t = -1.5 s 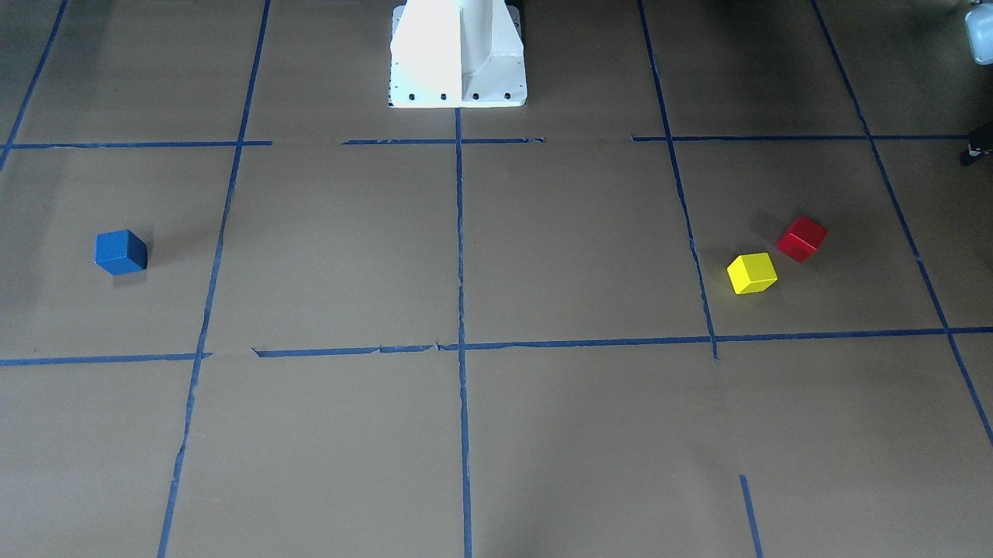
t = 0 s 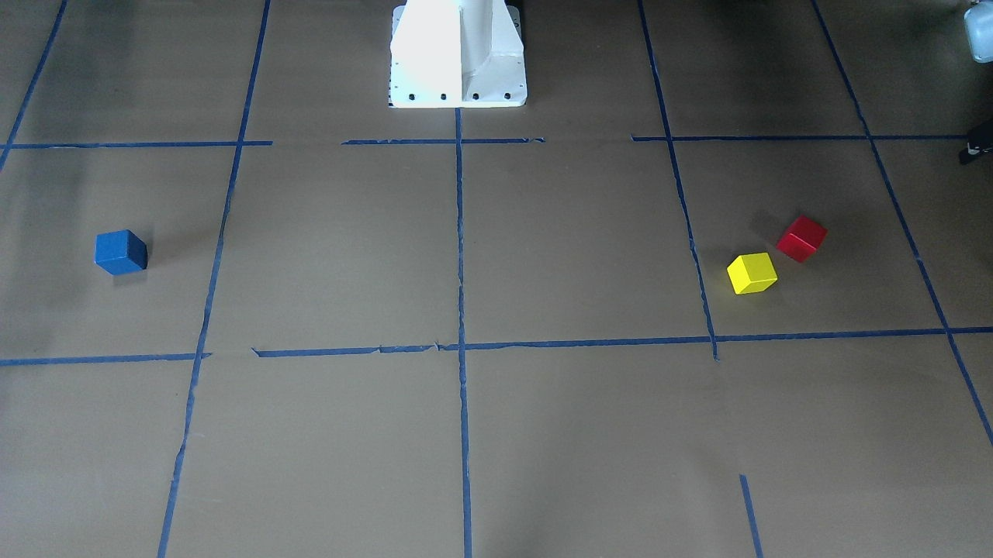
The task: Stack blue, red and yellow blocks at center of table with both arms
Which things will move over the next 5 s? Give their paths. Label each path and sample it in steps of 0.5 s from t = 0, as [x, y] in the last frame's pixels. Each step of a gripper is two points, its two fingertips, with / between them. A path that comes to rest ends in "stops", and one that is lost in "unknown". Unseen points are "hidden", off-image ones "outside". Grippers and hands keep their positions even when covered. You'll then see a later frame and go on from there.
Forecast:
blue block: [121, 251] [121, 251] [121, 251] [121, 251] [165, 252] [214, 253] [263, 254] [397, 247] [441, 248] [456, 252] [466, 254]
robot's right gripper: outside [56, 235]/outside [119, 242]/[60, 262] [136, 245]/[78, 260] [137, 251]/[94, 262] [146, 252]/[113, 261] [260, 254]/[226, 262] [421, 243]/[389, 244] [480, 251]/[449, 250] [478, 257]/[448, 256] [493, 251]/[441, 252]

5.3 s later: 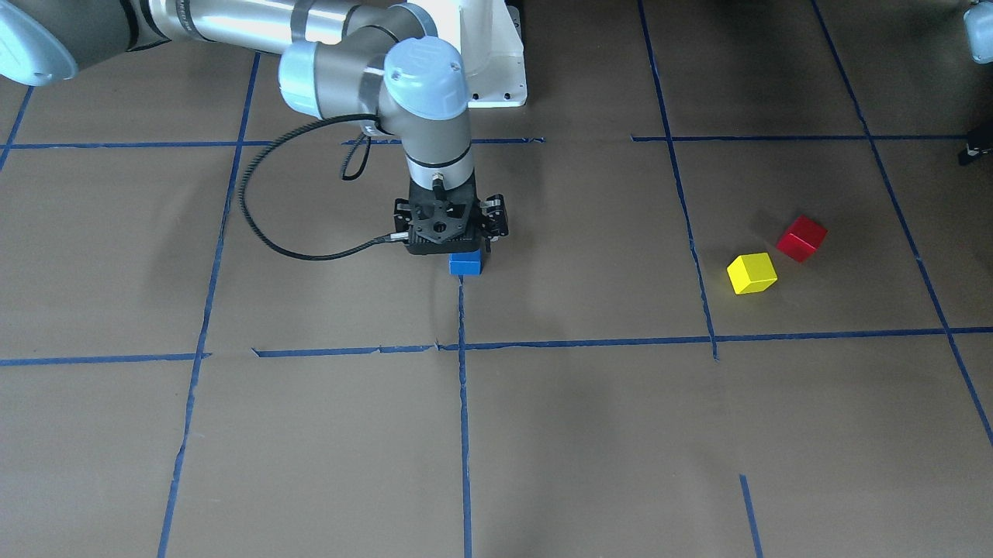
robot's left gripper: outside/[961, 160] outside/[961, 164] outside/[965, 180] outside/[968, 193] [939, 226]/[878, 210] [833, 234]/[780, 235] [788, 240]/[737, 241] [804, 233]/[753, 217] [828, 233]/[778, 209] [839, 241]/[789, 218] [840, 245]/[790, 223]
robot's right gripper: [482, 251]/[424, 254] [326, 279]/[258, 295] [8, 276]/outside outside outside stops

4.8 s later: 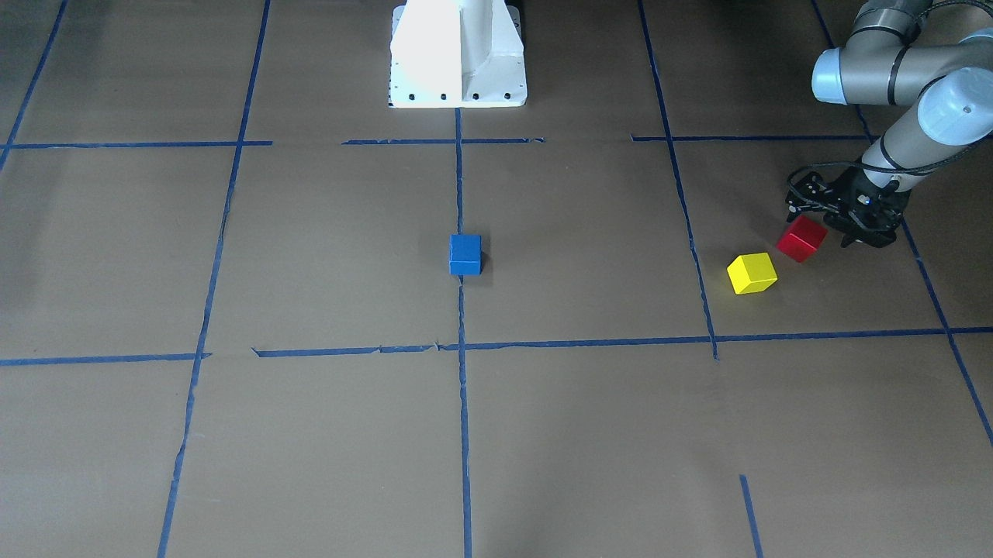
red block: [802, 239] [801, 239] [800, 238] [796, 237] [792, 235] [777, 226] [698, 223] [567, 232] hidden hidden hidden
robot's left gripper: [839, 243]/[789, 221] [838, 248]/[789, 226] [835, 255]/[787, 234] [824, 257]/[779, 236] [805, 249]/[777, 236] [784, 235]/[756, 223] [729, 234]/[696, 225] [583, 238]/[549, 233] [499, 239]/[465, 236] [483, 243]/[450, 240] [481, 244]/[448, 242]

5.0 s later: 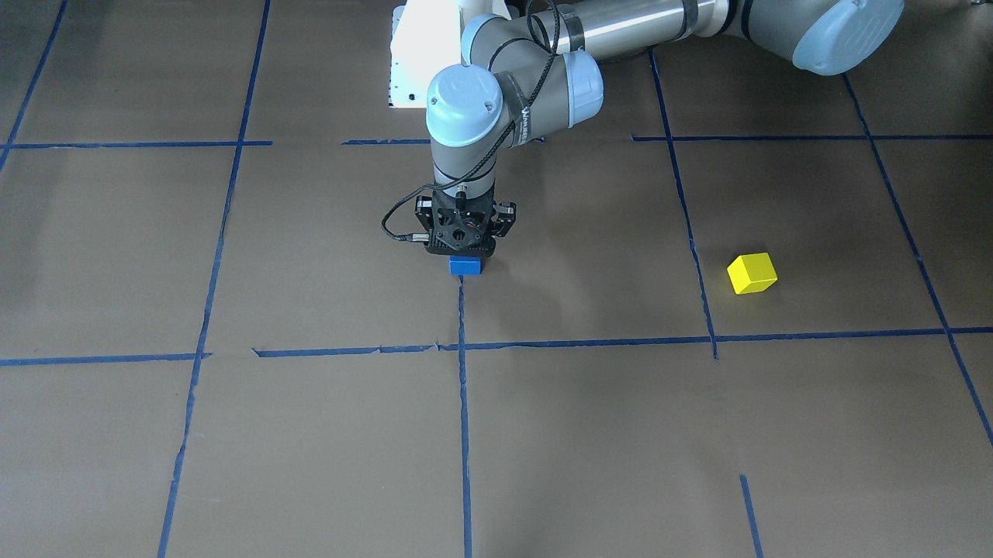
yellow block: [752, 273] [752, 273] [752, 273] [752, 273] [752, 273] [752, 273] [752, 273] [751, 273] [748, 274] [746, 276] [715, 275]
robot's left gripper: [481, 244]/[448, 242] [481, 245]/[449, 242] [487, 243]/[437, 240] [525, 252]/[466, 248] [674, 249]/[616, 244] [784, 249]/[730, 246] [790, 258]/[738, 257] [783, 271]/[731, 273] [766, 270]/[715, 270] [756, 269]/[709, 269] [741, 275]/[704, 275]

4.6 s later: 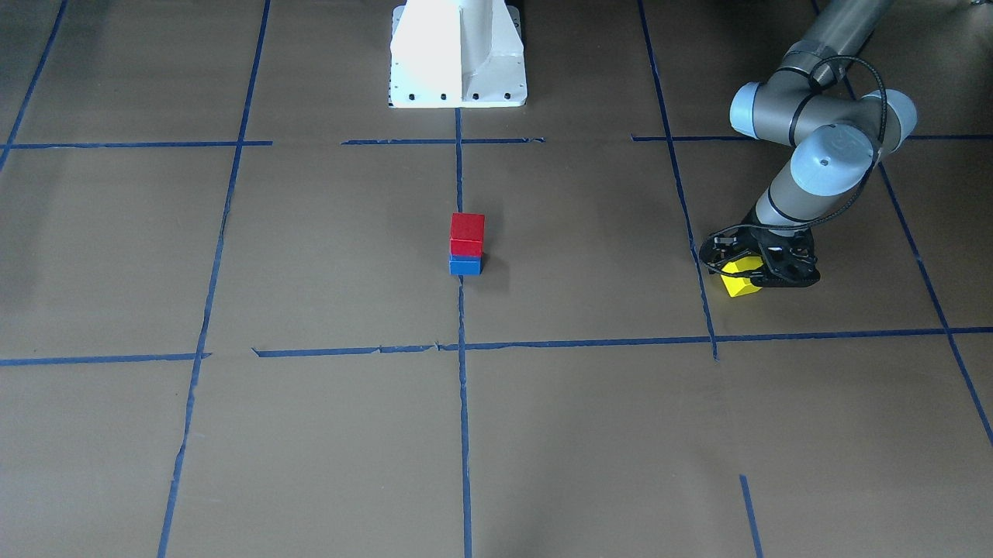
yellow block: [745, 276] [704, 275] [662, 274] [621, 273] [525, 240] [476, 223] [472, 222] stops
robot's left gripper: [753, 271]/[709, 271] [738, 277]/[703, 276] [709, 279]/[676, 279] [636, 269]/[600, 266] [523, 232]/[487, 223] [484, 224]/[449, 216] [484, 223]/[450, 215] [484, 223]/[450, 216] [488, 222]/[444, 212] [500, 209]/[441, 196] [603, 221]/[540, 207]

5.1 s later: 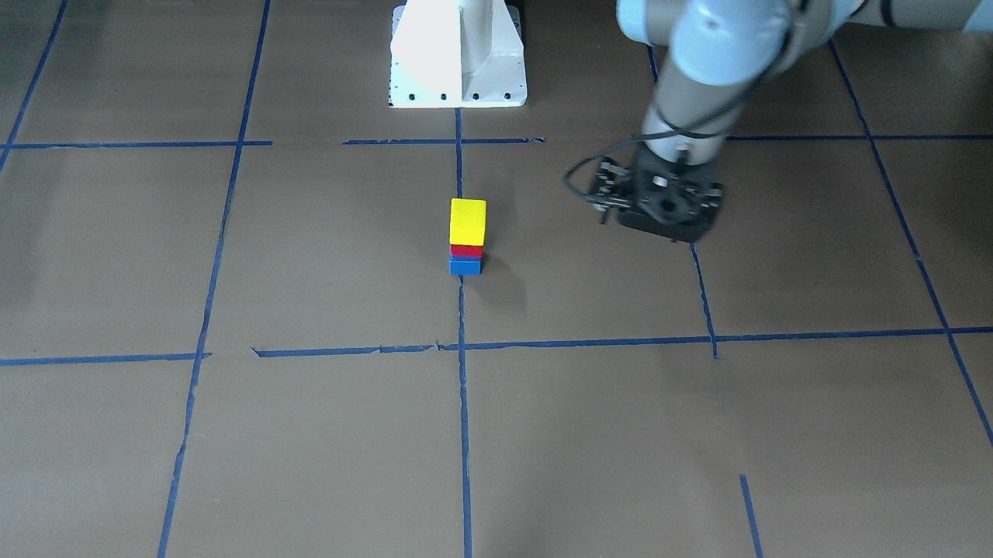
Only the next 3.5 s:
robot's left gripper: [668, 237]/[603, 220] [942, 242]/[876, 223] outside outside stops

